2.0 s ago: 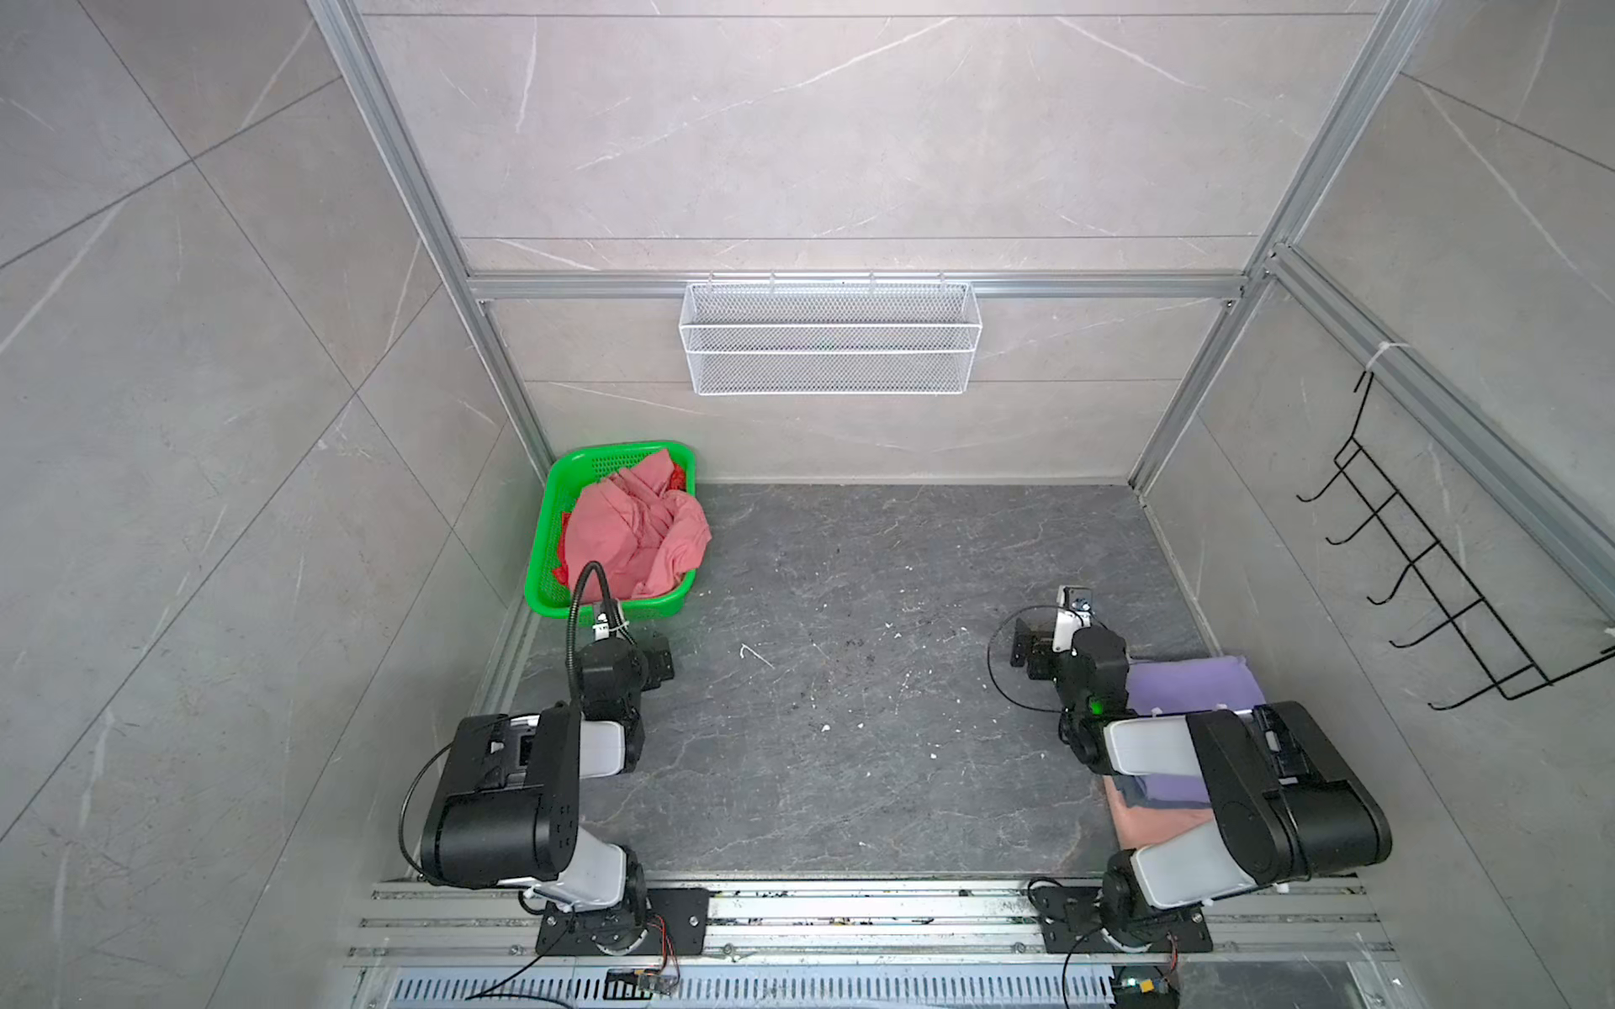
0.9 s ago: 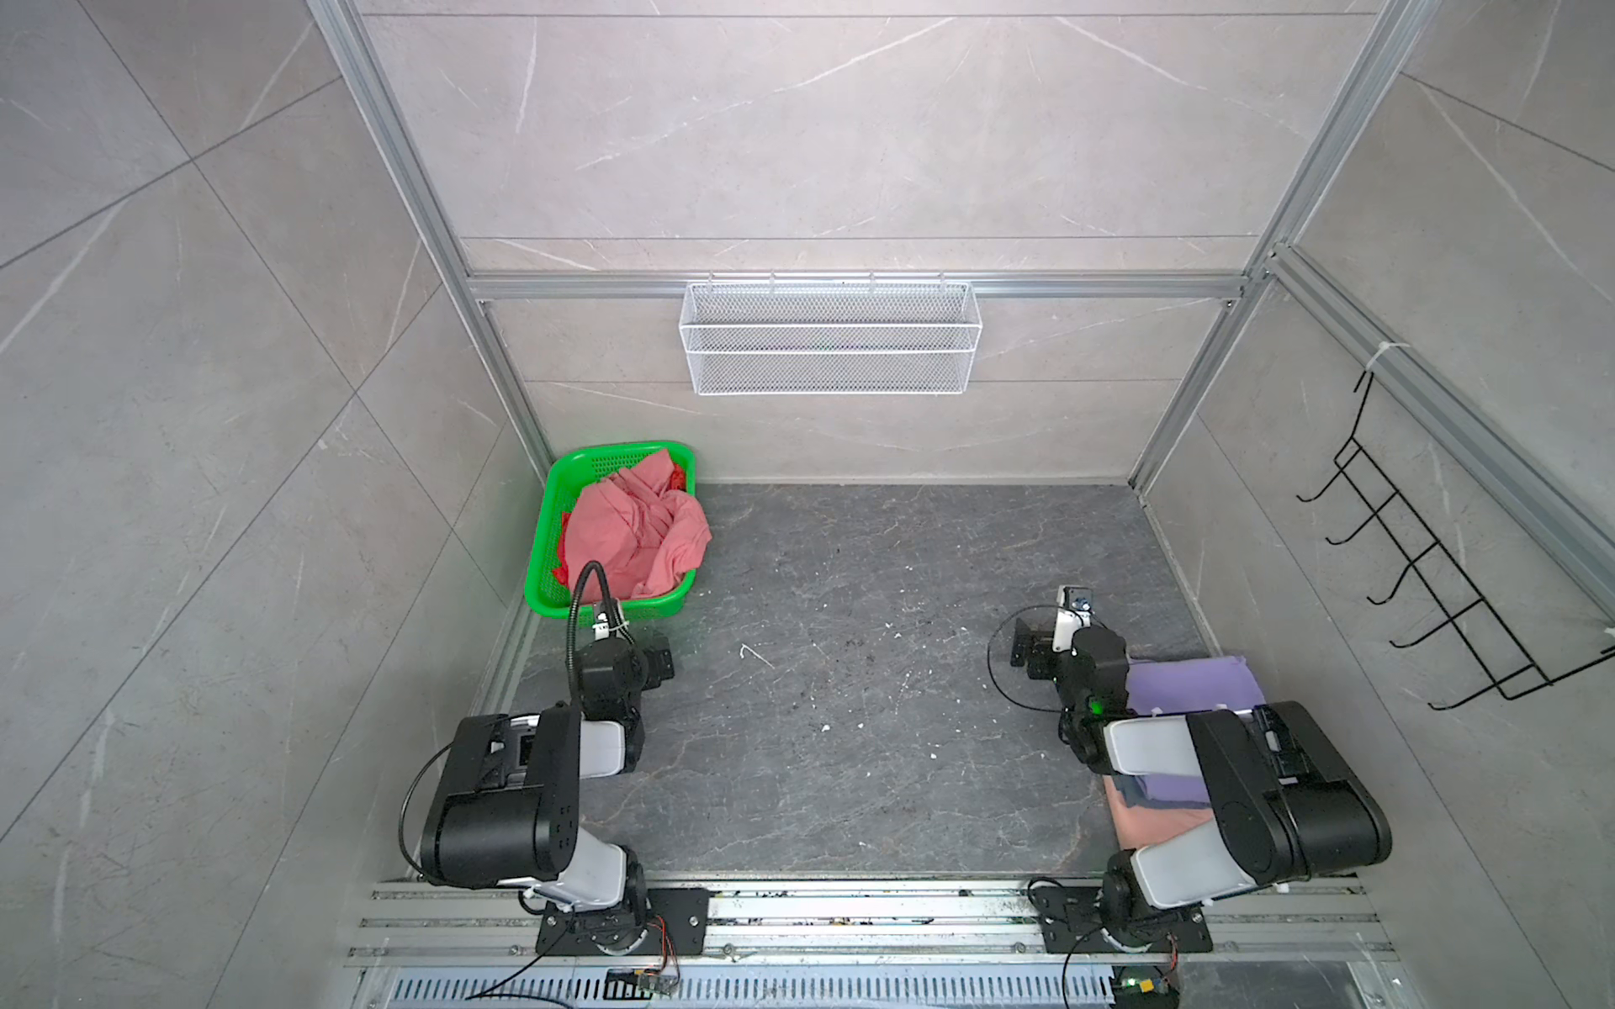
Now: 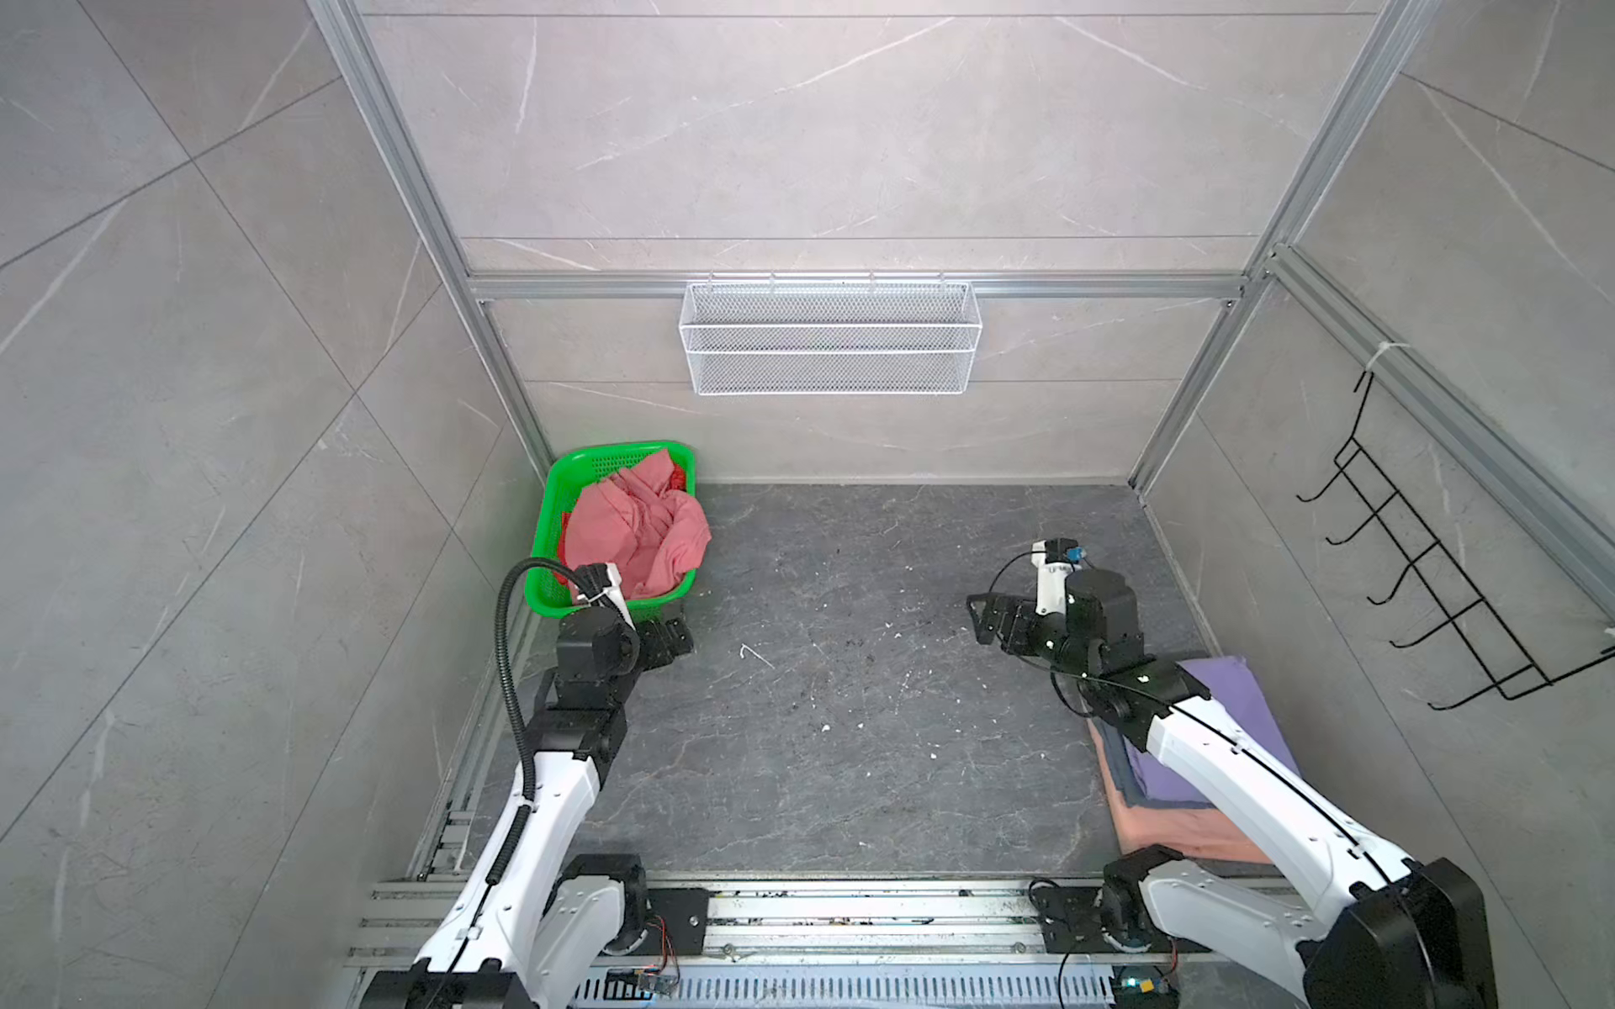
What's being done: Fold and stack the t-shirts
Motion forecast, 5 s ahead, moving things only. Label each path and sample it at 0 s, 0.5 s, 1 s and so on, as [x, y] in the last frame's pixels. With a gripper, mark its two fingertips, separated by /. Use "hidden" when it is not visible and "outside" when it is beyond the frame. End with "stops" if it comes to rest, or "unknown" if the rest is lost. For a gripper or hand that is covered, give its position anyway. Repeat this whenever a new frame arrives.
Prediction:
pink t-shirt: [636, 532] [636, 532] [636, 532] [636, 532] [636, 532] [643, 519] [702, 490] [839, 510] [882, 513] [863, 568] [850, 588]
robot's left gripper: [617, 622]/[677, 602] [713, 645]/[759, 619] [753, 649]/[800, 624] [651, 560]/[704, 540] [654, 565]/[679, 556] [654, 527]/[655, 527] [715, 362]/[716, 362] [798, 245]/[798, 245] [825, 367]/[825, 367] [728, 497]/[772, 491] [838, 606]/[879, 610]
robot's right gripper: [970, 599]/[1025, 605] [898, 633]/[942, 648] [877, 631]/[921, 648] [869, 556]/[928, 557] [871, 572]/[932, 569] [874, 572]/[935, 569] [890, 553]/[955, 547] [939, 541]/[1007, 540] [963, 555]/[1034, 556] [953, 576]/[1022, 578] [963, 596]/[1021, 614]

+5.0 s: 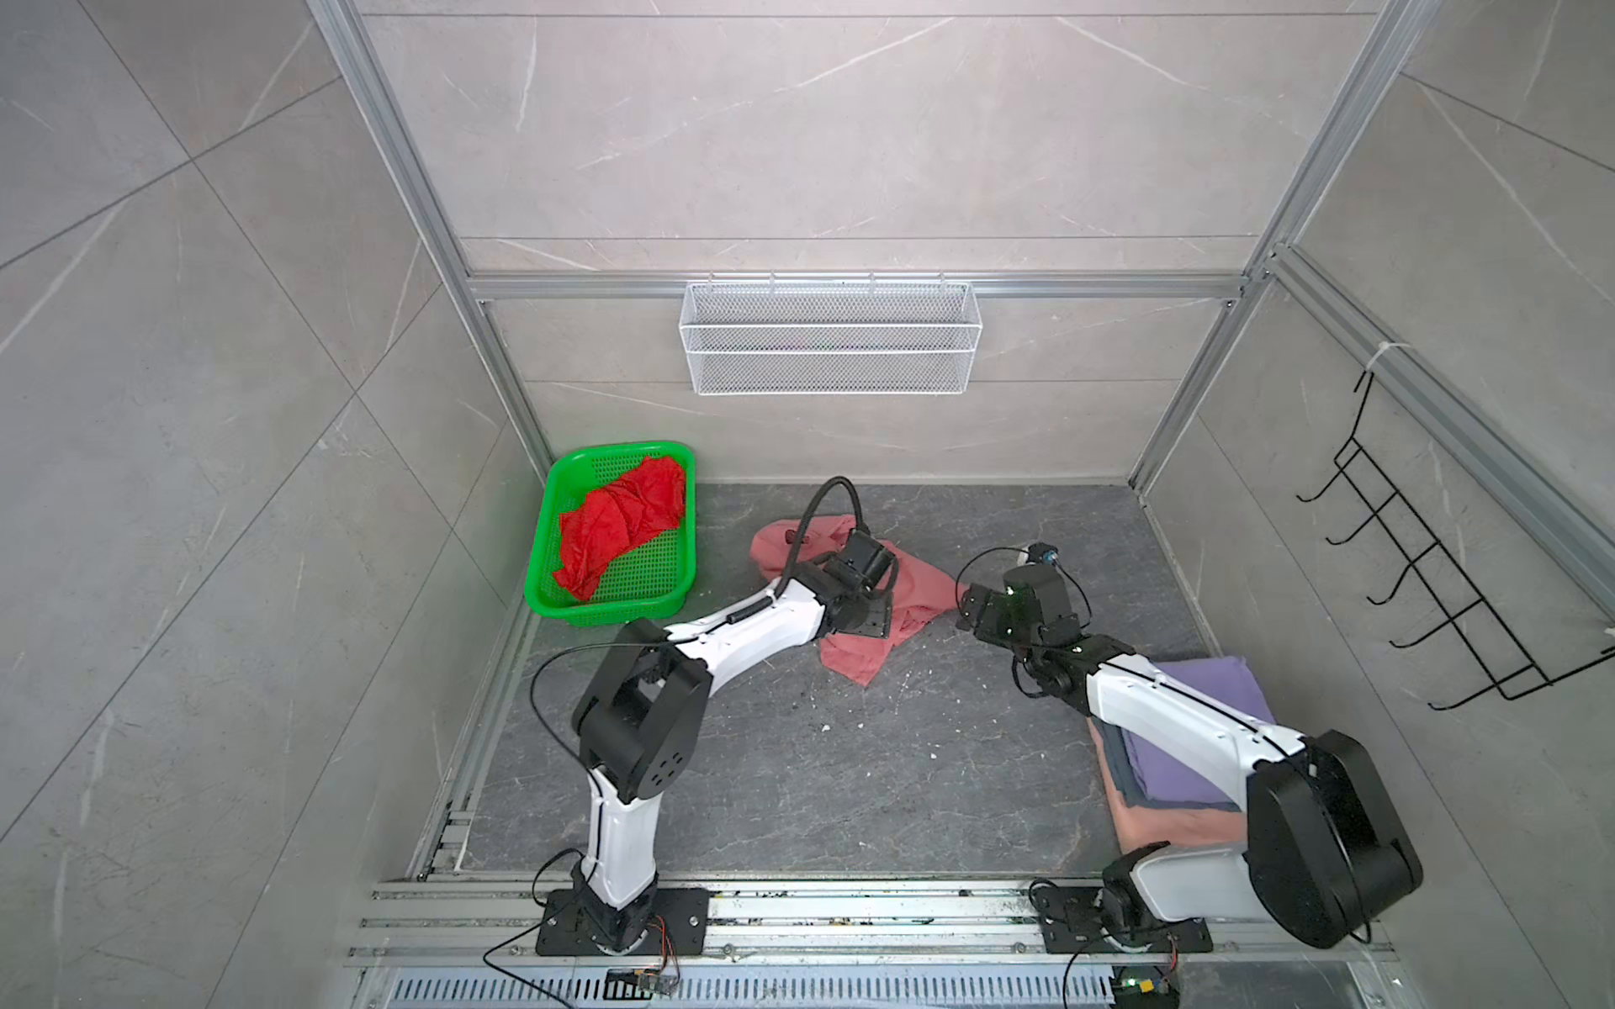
pink t-shirt: [850, 588] [850, 588] [849, 590] [839, 600] [822, 617] [820, 621] [820, 621] [820, 621] [843, 621] [848, 623] [879, 577]
robot's left gripper: [838, 607]/[879, 610] [840, 612]/[872, 612] [851, 614]/[852, 614] [759, 583]/[760, 583] [674, 634]/[717, 620] [775, 600]/[821, 593] [795, 597]/[834, 593] [769, 602]/[811, 595] [737, 602]/[782, 599] [768, 615]/[777, 614] [754, 517]/[755, 516]
robot's right gripper: [963, 596]/[1021, 614] [950, 609]/[996, 634] [942, 591]/[960, 602] [960, 576]/[962, 577] [963, 578]/[979, 587] [910, 636]/[943, 643] [899, 687]/[939, 686] [919, 673]/[921, 673] [1020, 603]/[1022, 604] [1029, 624]/[1031, 625] [1076, 535]/[1078, 536]

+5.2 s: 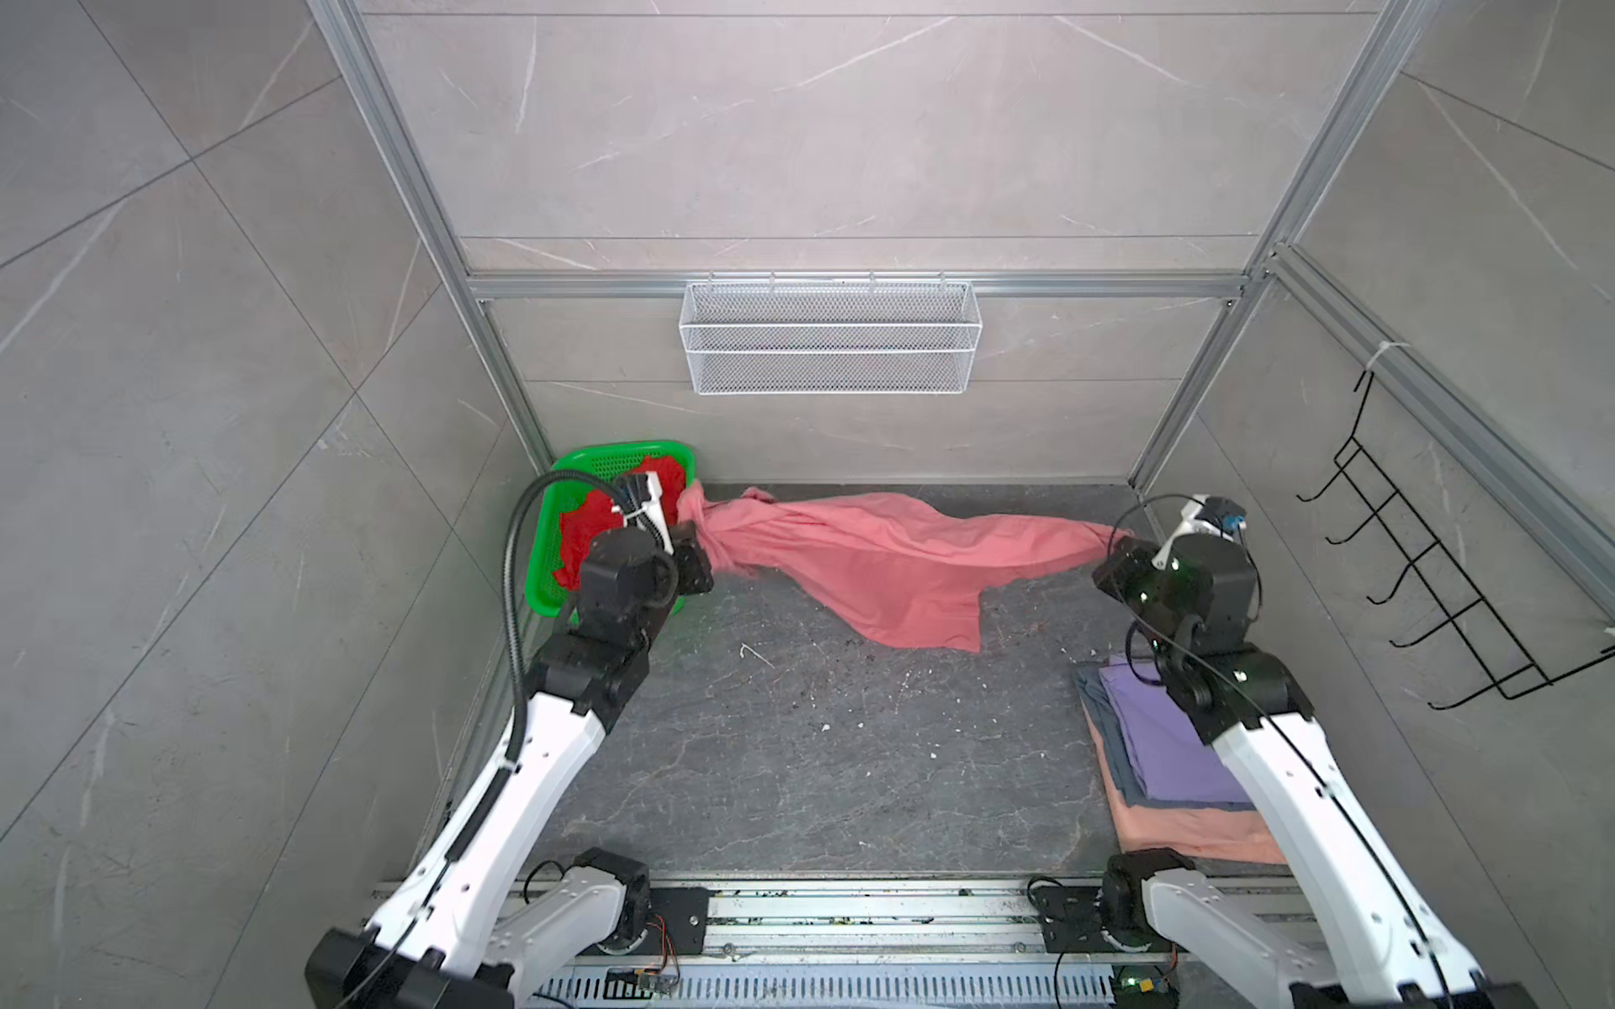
pink t-shirt: [893, 555] [864, 628] [859, 638] [858, 638] [858, 637] [858, 636] [853, 627] [852, 624] [853, 626] [853, 626] [875, 562]
robot's left gripper: [684, 529]/[692, 528] [664, 606]/[715, 594] [736, 589]/[775, 583] [747, 596]/[772, 592] [757, 592]/[761, 592] [756, 581]/[766, 580] [767, 558]/[768, 558] [762, 518]/[779, 516] [759, 589]/[778, 587] [772, 594]/[773, 593] [790, 521]/[791, 521]
robot's right gripper: [1121, 543]/[1123, 544] [1066, 645]/[1068, 646] [1051, 642]/[1053, 643] [1051, 647]/[1053, 648] [1051, 647]/[1053, 648] [1051, 646]/[1052, 648] [1053, 608]/[1055, 609] [1058, 527]/[1060, 528] [1053, 598]/[1055, 599] [1053, 601]/[1055, 602] [1051, 555]/[1053, 556]

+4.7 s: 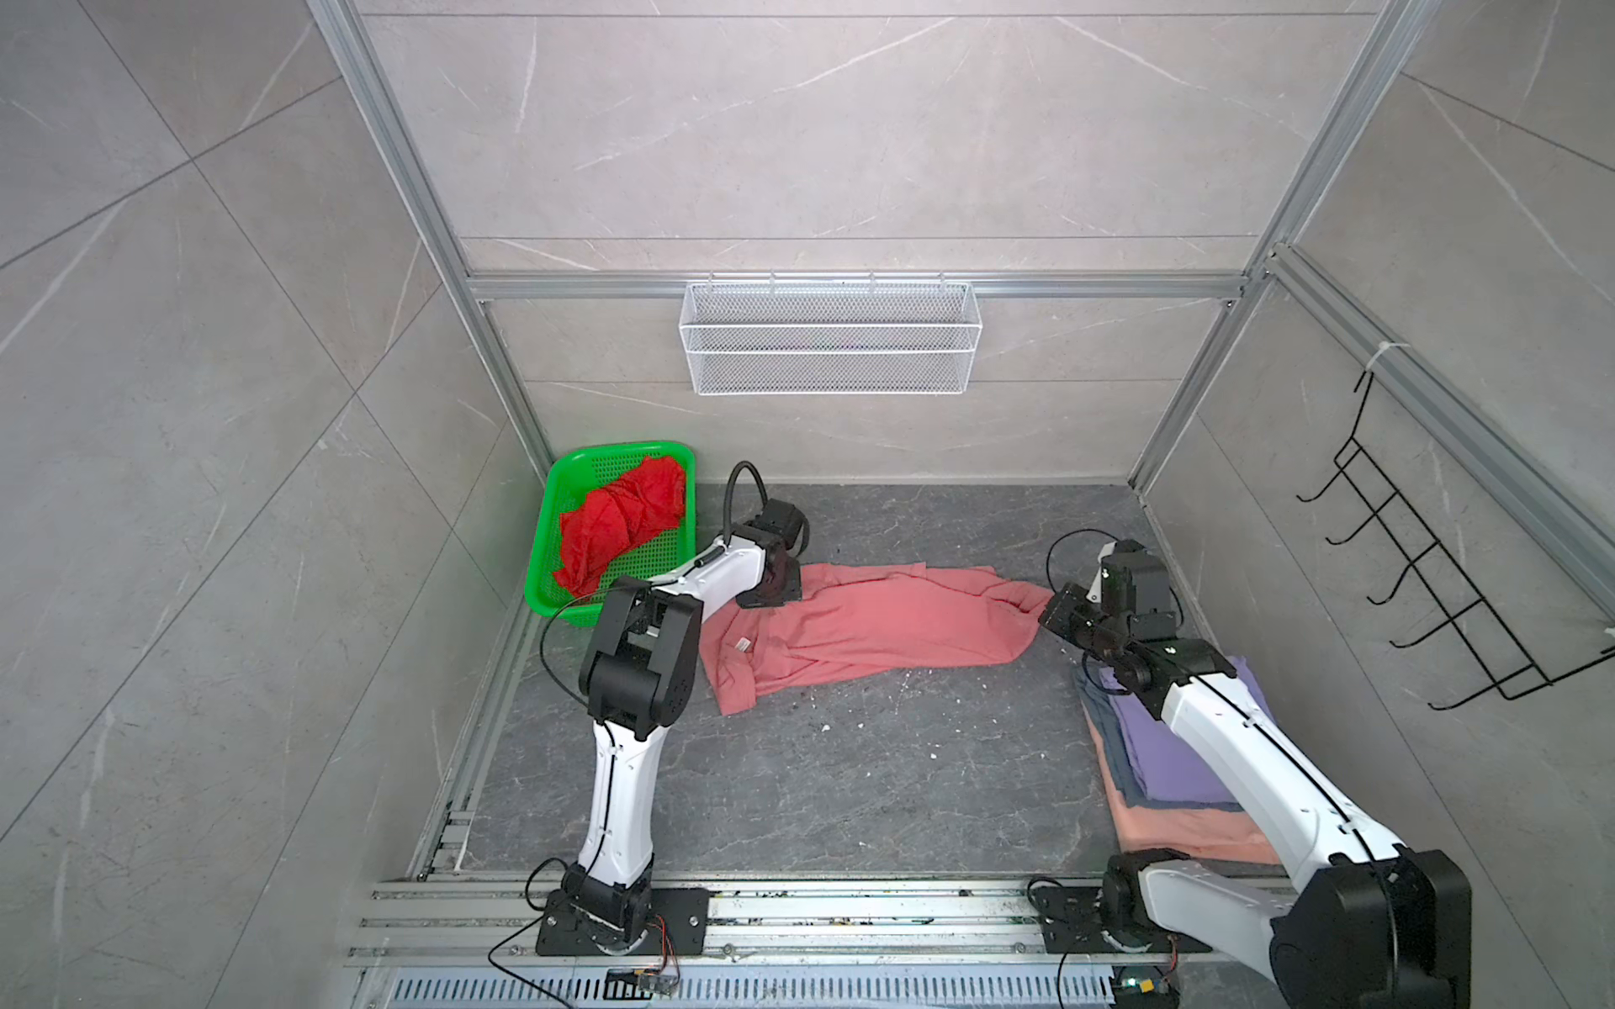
pink t-shirt: [853, 626] [886, 530] [888, 563] [890, 596] [891, 611] [891, 599] [912, 566] [954, 595] [908, 487] [884, 580] [881, 608]
robot's left gripper: [773, 592]/[774, 592] [794, 446]/[795, 446] [721, 571]/[751, 568] [739, 571]/[770, 568] [711, 630]/[744, 623] [744, 615]/[745, 615] [693, 467]/[694, 467] [689, 477]/[690, 477] [712, 381]/[713, 381] [669, 585]/[704, 577] [693, 617]/[726, 605]
robot's right gripper: [1052, 602]/[1054, 603] [1069, 487]/[1071, 488] [1063, 606]/[1064, 607] [1055, 641]/[1057, 642] [1057, 640]/[1058, 641] [1058, 601]/[1060, 602] [1166, 442]/[1169, 443] [1199, 417]/[1202, 418] [1180, 363]/[1183, 364] [1130, 570]/[1132, 570] [1085, 655]/[1088, 656]

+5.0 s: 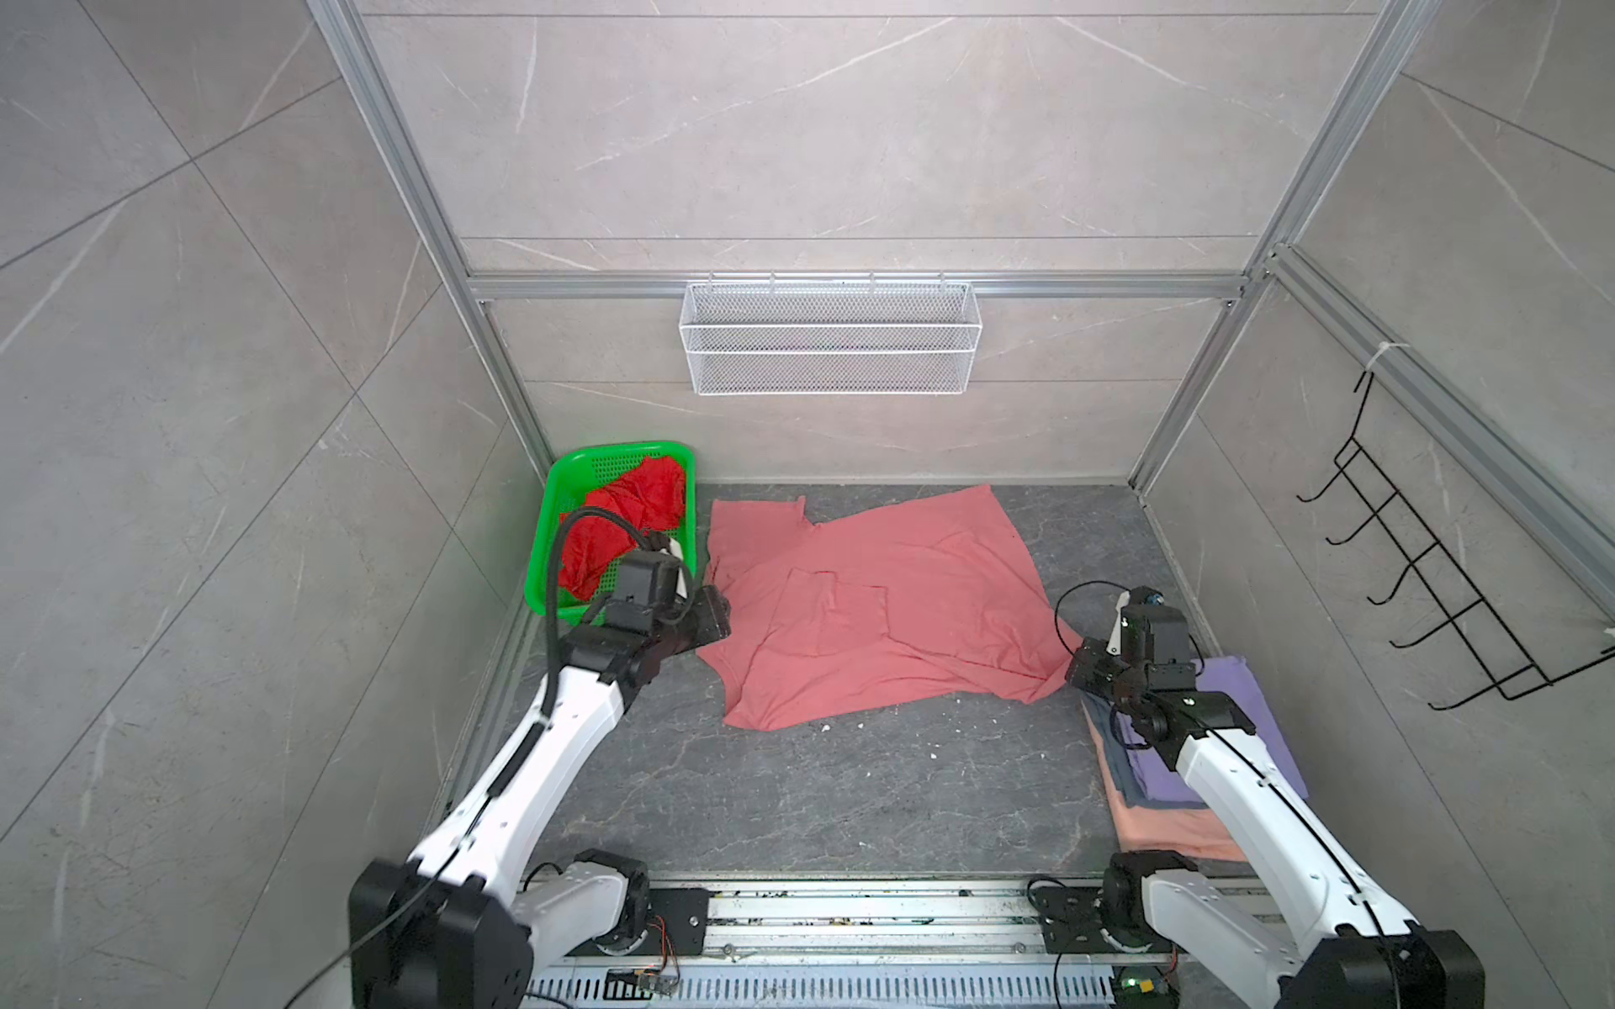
robot's left gripper: [693, 617]/[726, 605] [785, 577]/[815, 574] [786, 566]/[810, 565] [785, 565]/[803, 564] [791, 565]/[803, 565] [795, 567]/[801, 567] [794, 572]/[797, 572] [794, 576]/[795, 576] [792, 535]/[793, 535] [787, 576]/[792, 576] [786, 597]/[786, 597]

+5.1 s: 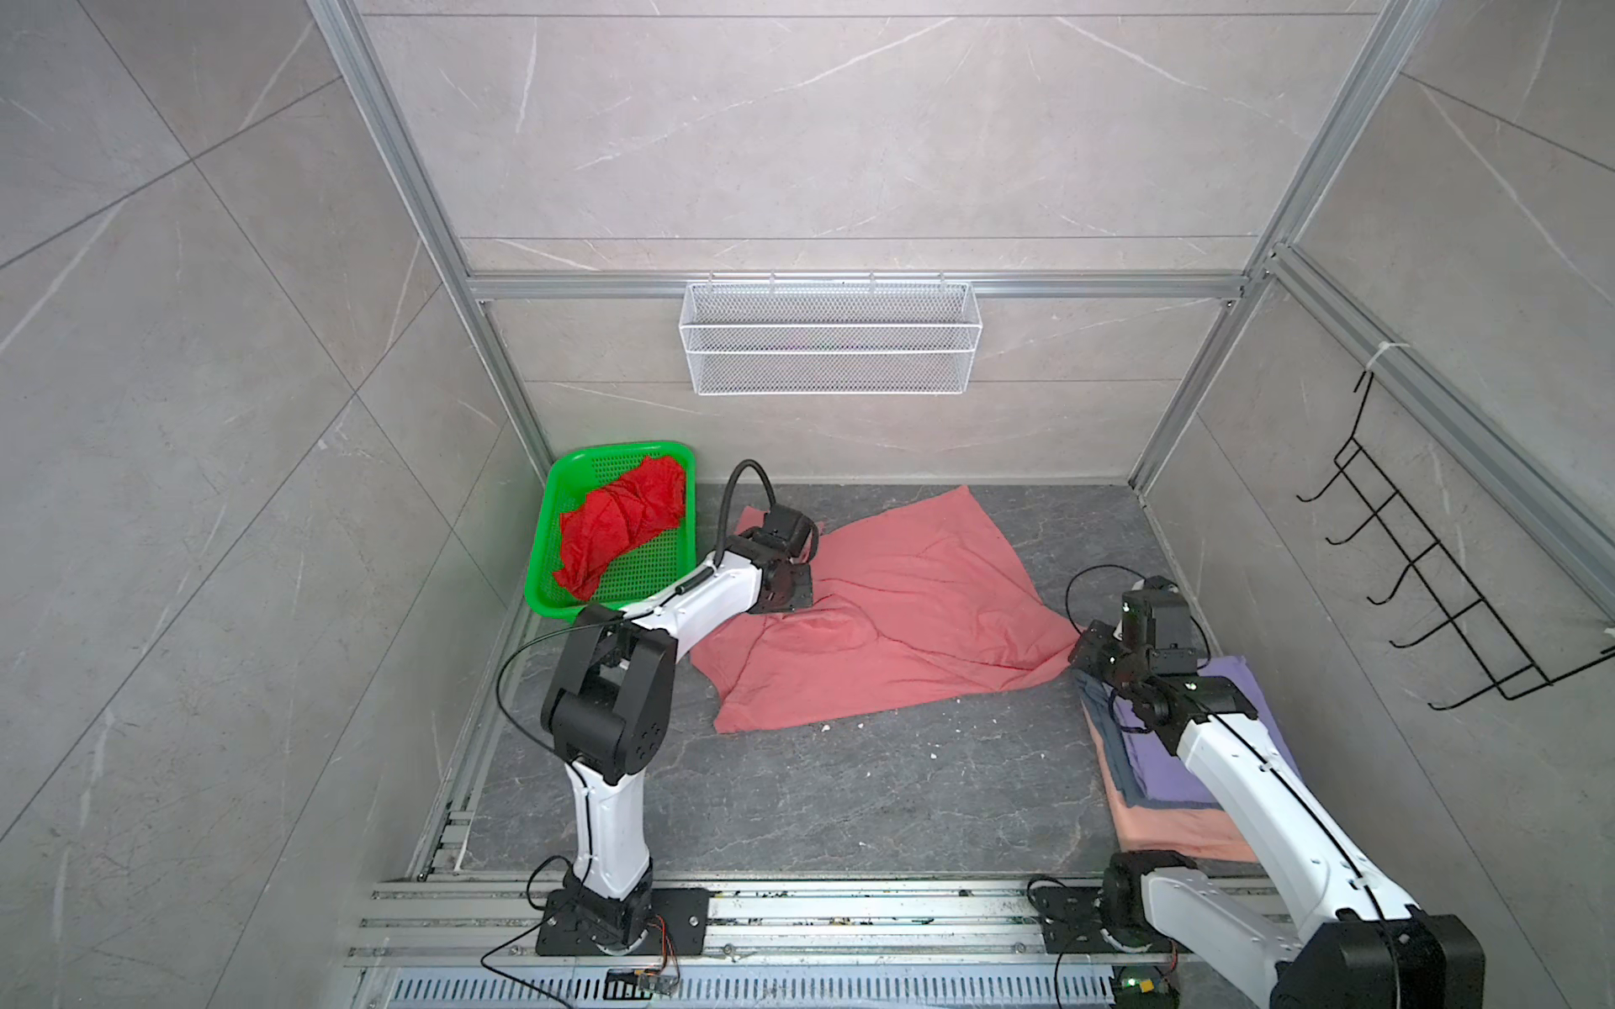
pink t-shirt: [878, 615] [853, 590] [900, 515] [892, 590] [875, 640] [872, 657] stops
robot's left gripper: [784, 592]/[784, 592] [708, 479]/[709, 479] [475, 371]/[476, 371] [581, 209]/[582, 209] [737, 381]/[738, 381] [687, 456]/[738, 456] [749, 572]/[793, 566] [762, 596]/[801, 586] [742, 643]/[780, 631] [775, 537]/[815, 530] [770, 593]/[809, 583]
robot's right gripper: [1092, 641]/[1094, 642] [1123, 540]/[1125, 541] [1263, 419]/[1266, 419] [1226, 388]/[1230, 388] [1069, 488]/[1078, 491] [1044, 497]/[1081, 514] [1010, 565]/[1039, 586] [968, 602]/[995, 620] [979, 621]/[1009, 637] [967, 563]/[999, 580] [953, 593]/[984, 610]

